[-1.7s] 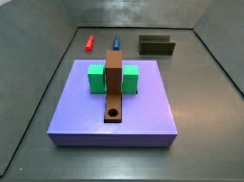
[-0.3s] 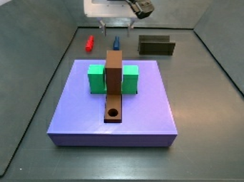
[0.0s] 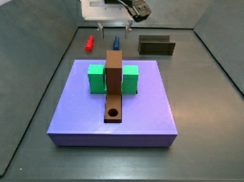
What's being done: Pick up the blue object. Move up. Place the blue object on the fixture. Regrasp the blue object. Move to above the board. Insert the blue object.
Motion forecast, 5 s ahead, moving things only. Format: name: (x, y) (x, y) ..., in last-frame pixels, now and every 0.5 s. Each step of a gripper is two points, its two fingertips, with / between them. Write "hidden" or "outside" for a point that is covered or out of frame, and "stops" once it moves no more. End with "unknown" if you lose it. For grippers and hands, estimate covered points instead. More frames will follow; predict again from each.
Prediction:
blue hexagonal peg: (116, 43) (116, 43) (116, 43) (116, 43) (114, 43) (113, 43) (113, 43) (113, 40) (113, 34) (116, 30) (130, 28)
gripper: (126, 38)/(104, 38) (126, 45)/(104, 46) (124, 48)/(103, 48) (124, 50)/(103, 50) (124, 50)/(102, 50) (118, 49)/(109, 49) (116, 48)/(107, 48) (117, 49)/(108, 49) (117, 38)/(107, 38) (120, 35)/(110, 36) (133, 34)/(123, 35)

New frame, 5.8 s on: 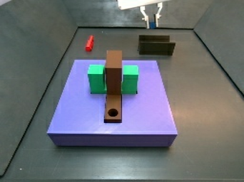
blue hexagonal peg: (152, 25) (157, 27) (163, 28) (163, 30) (161, 35) (161, 38) stops
gripper: (158, 25)/(147, 28) (167, 25)/(156, 28) (172, 24)/(162, 28) (171, 26)/(161, 30) (168, 32)/(158, 36) (171, 35)/(152, 41) (177, 26)/(153, 36) (200, 1)/(173, 13) outside/(176, 2) outside outside/(170, 1)

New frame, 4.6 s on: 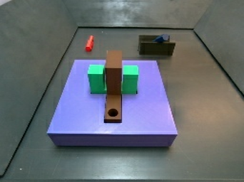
blue hexagonal peg: (161, 38) (161, 38) (161, 38) (161, 38) (161, 38) (161, 38) (161, 38) (161, 38) (163, 38) (162, 37) (165, 28)
gripper: outside outside/(169, 4) (183, 19)/(158, 26) (178, 25)/(154, 31) (174, 30)/(151, 33) (175, 35)/(153, 38) (176, 39)/(153, 41) (171, 39)/(157, 40) (170, 37)/(160, 38) (168, 36)/(158, 37) (169, 35)/(159, 36)

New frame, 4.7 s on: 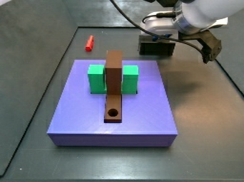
blue hexagonal peg: (162, 36) (167, 22) hidden hidden hidden hidden (119, 0) (121, 9) (109, 47) (110, 76) (112, 87)
gripper: (168, 36)/(158, 36) (174, 23)/(163, 24) outside outside outside outside outside outside (122, 32)/(91, 32) (119, 71)/(92, 73) (126, 79)/(100, 81)

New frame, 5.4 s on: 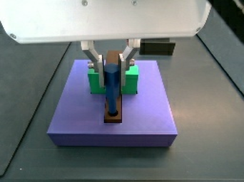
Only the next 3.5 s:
blue hexagonal peg: (112, 87) (113, 93) (115, 99) (116, 102) (116, 101) stops
gripper: (124, 80)/(99, 82) (124, 86)/(100, 87) (127, 96)/(105, 97) (127, 97)/(105, 98) (128, 96)/(106, 97) (127, 93)/(105, 94) (128, 92)/(106, 93) (128, 94)/(107, 95)

